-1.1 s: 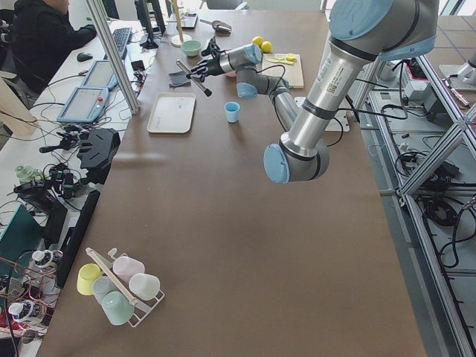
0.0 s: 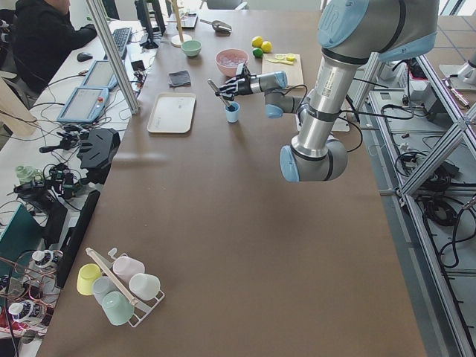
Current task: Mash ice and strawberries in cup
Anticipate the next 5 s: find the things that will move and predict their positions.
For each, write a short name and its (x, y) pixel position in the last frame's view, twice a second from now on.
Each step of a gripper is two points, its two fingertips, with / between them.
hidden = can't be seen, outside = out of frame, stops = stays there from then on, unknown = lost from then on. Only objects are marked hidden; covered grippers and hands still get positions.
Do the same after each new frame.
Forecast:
steel muddler with black tip: (220, 94) (219, 92) (218, 90) (220, 91) (214, 111) (205, 138) (202, 202) (205, 231) (211, 242) stops
robot's left gripper: (215, 94)/(216, 91) (214, 87)/(215, 84) (212, 87)/(213, 83) (215, 96)/(216, 92) (207, 81)/(209, 77) (197, 128)/(198, 123) (193, 208)/(194, 202) (202, 243)/(203, 237) (197, 249)/(200, 231) (162, 241)/(167, 218) (189, 234)/(194, 209)

